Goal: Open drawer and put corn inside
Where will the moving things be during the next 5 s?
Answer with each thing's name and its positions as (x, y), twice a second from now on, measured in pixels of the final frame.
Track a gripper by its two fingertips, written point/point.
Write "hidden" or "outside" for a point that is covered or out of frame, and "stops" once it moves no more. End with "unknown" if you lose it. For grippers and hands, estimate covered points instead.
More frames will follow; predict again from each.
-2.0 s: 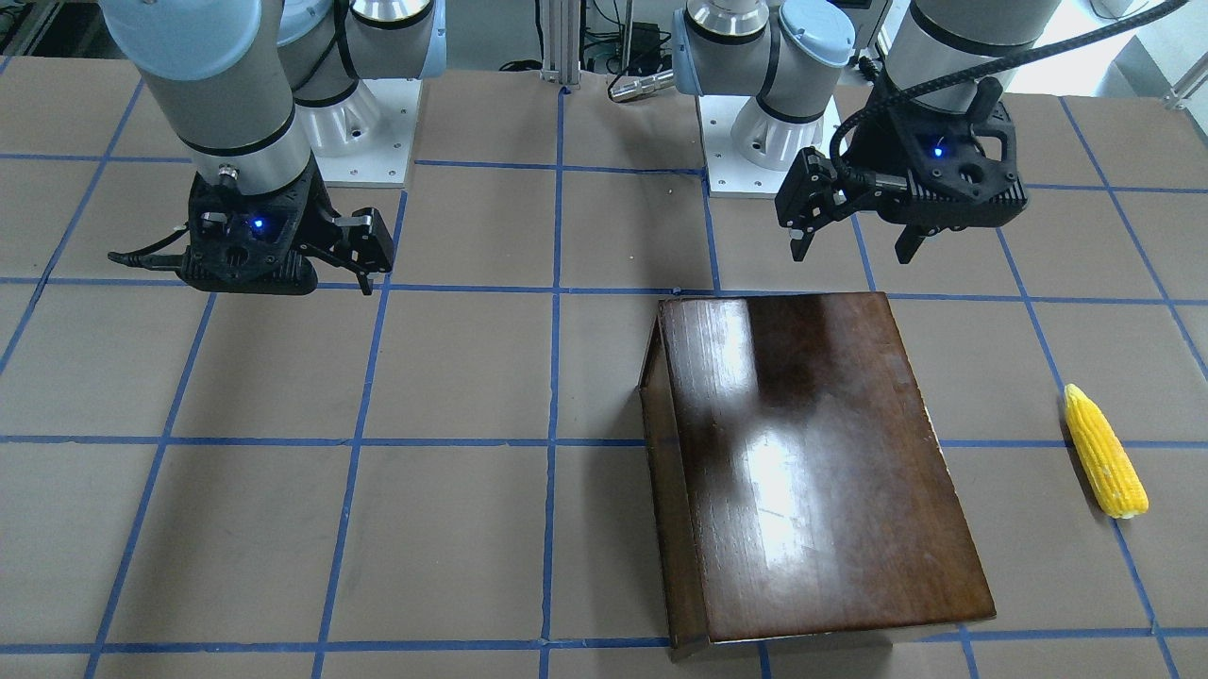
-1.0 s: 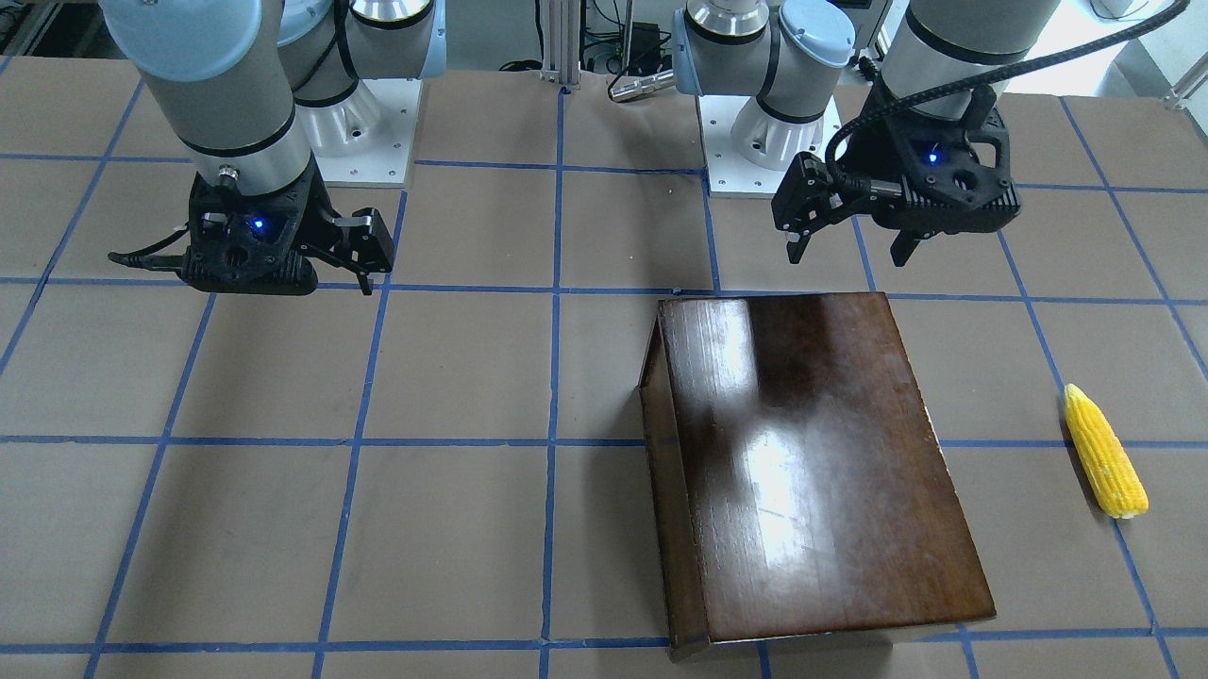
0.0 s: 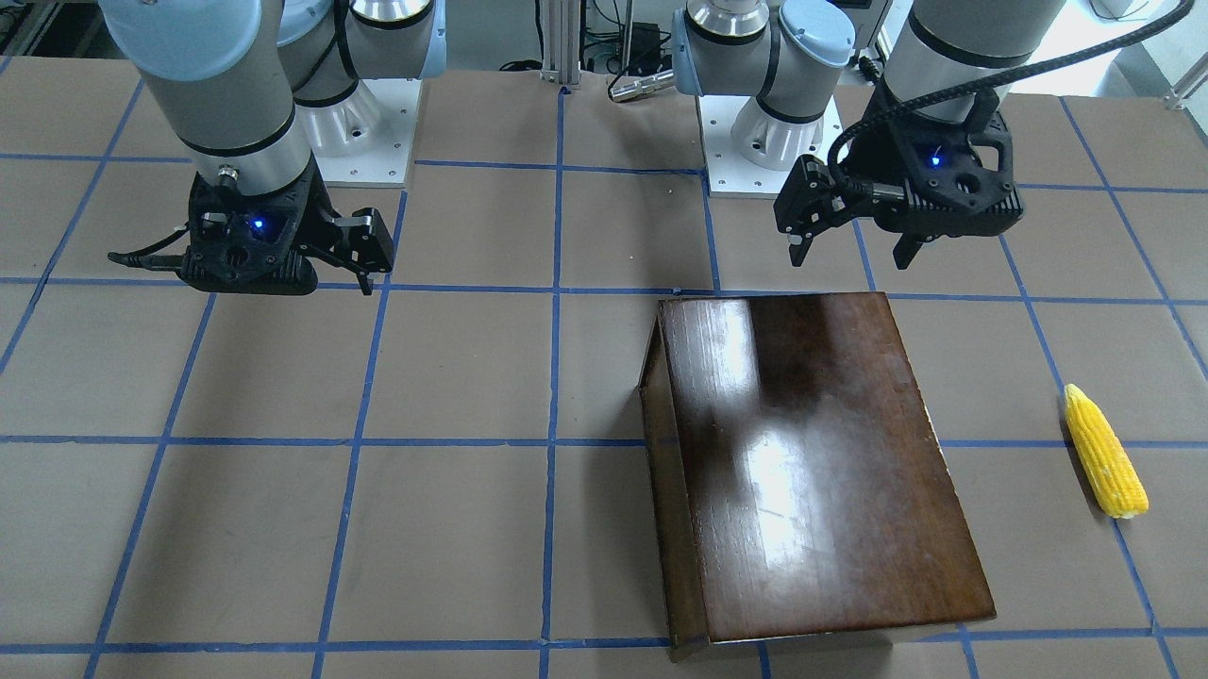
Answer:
robot's left gripper: (892, 264)/(797, 261) (930, 278)/(837, 277) (1040, 299)/(951, 299) (1073, 348)/(997, 347) (1045, 404)/(982, 401) (1019, 441)/(963, 438) (1002, 456)/(948, 450) (993, 458)/(939, 451) (980, 465)/(929, 457) (974, 467)/(924, 460) (968, 468)/(919, 461)

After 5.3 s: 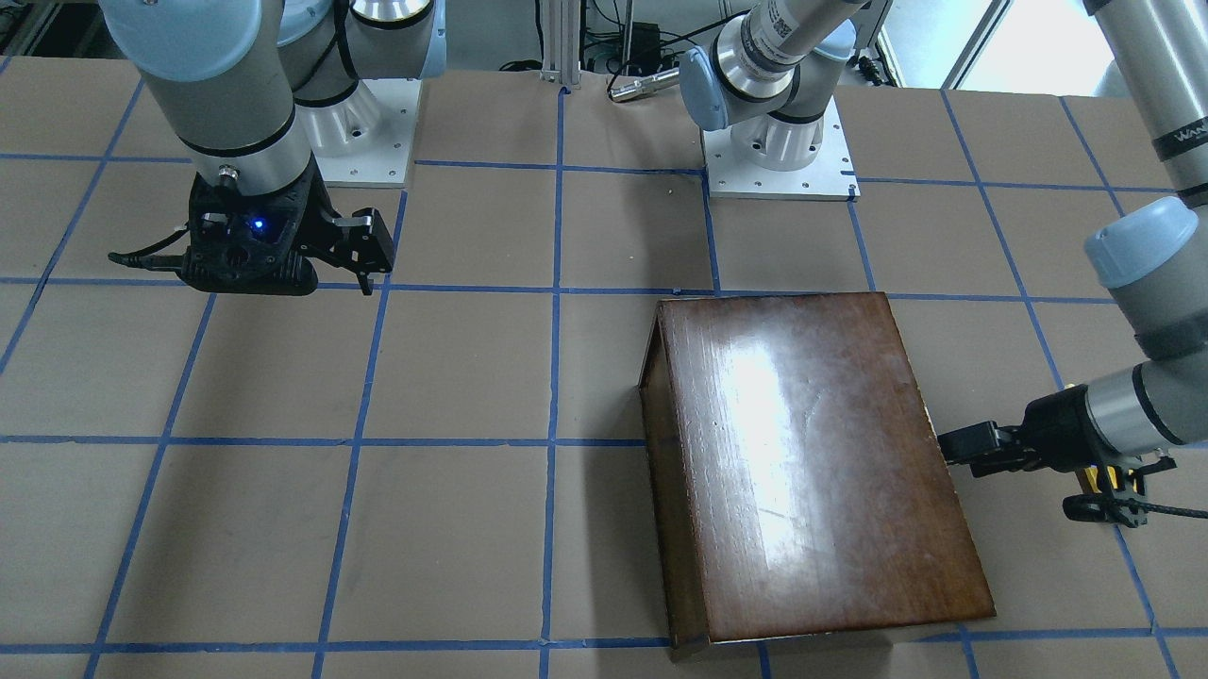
light wooden drawer with dark front: hidden hidden (874, 466) (890, 465) (907, 464) (922, 463) (936, 462) (948, 460) (959, 459) (966, 458) (973, 457)
robot's left gripper: (966, 468)/(917, 463) (966, 470)/(917, 464) (979, 469)/(927, 464) (993, 469)/(940, 464) (1012, 465)/(960, 463) (1027, 462)/(978, 461) (1041, 459)/(992, 459) (1049, 455)/(1000, 456) (1057, 449)/(1008, 451) (1067, 444)/(1016, 446) (1080, 446)/(1027, 448)

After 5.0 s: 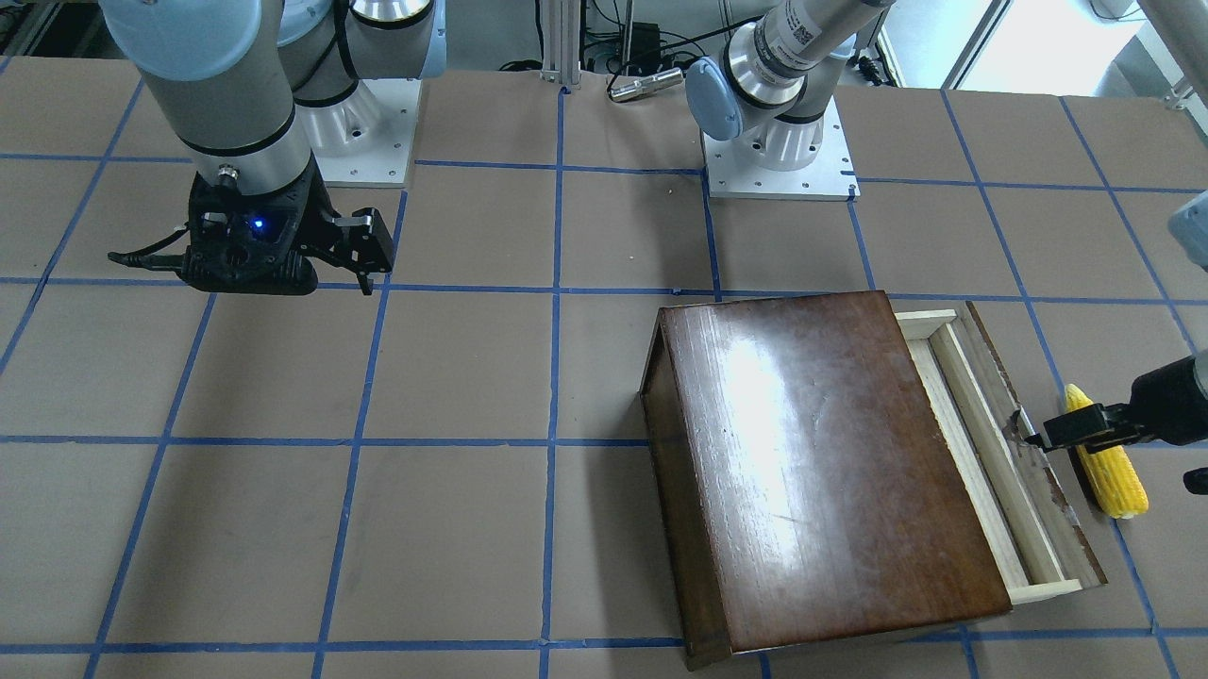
yellow corn cob: (1106, 451) (1106, 451) (1106, 451) (1106, 451) (1107, 451) (1109, 451) (1110, 451) (1122, 453) (1131, 423) (1141, 390) (1111, 381)
robot's left gripper: (1081, 446)/(1028, 448) (1088, 444)/(1033, 446) (1100, 440)/(1044, 443) (1172, 436)/(1105, 438) (1181, 462)/(1113, 456) (1148, 469)/(1084, 461) (1133, 477)/(1087, 472) (1132, 476)/(1103, 473) (1179, 455)/(1146, 451) (1206, 406)/(1181, 403) (1127, 405)/(1102, 405)

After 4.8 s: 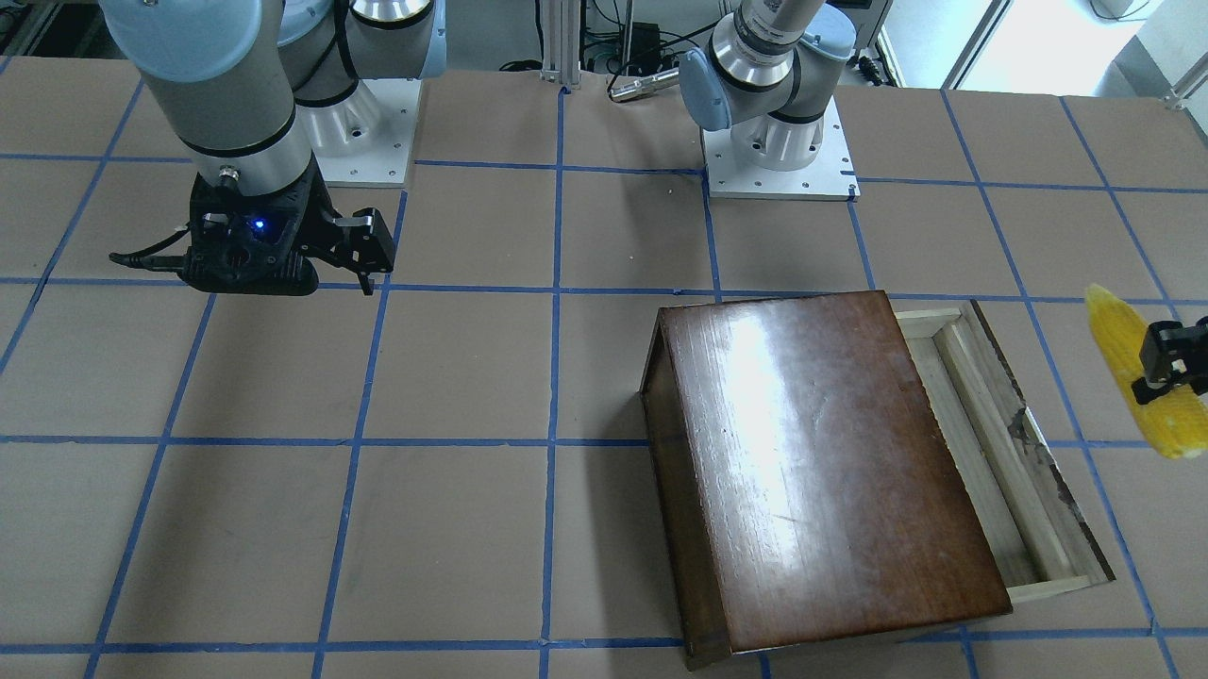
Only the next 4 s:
yellow corn cob: (1146, 372) (1070, 392) (1035, 407) (1004, 422) (980, 435) (980, 442) (981, 449) stops
robot's left gripper: (1166, 400)/(1141, 398) (1086, 418)/(1063, 419) (1033, 445)/(1012, 446) (993, 459)/(972, 458) (999, 459)/(959, 458) (1038, 441)/(961, 442) (979, 388)/(895, 396) (879, 309)/(787, 310) (866, 279)/(775, 280)

